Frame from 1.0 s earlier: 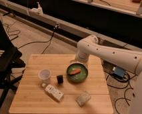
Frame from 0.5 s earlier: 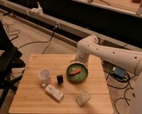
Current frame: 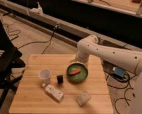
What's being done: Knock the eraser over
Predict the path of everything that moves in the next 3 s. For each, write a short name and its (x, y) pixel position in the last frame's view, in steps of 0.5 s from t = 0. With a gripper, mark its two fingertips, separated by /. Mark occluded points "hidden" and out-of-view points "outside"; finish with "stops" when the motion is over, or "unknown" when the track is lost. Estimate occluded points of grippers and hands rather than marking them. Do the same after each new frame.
robot's right gripper: (73, 62)/(87, 67) (73, 62)/(87, 67) (76, 64)/(84, 66) (79, 66)/(79, 66) (74, 73)/(75, 73) (69, 80)/(70, 80) (65, 83)/(66, 83)

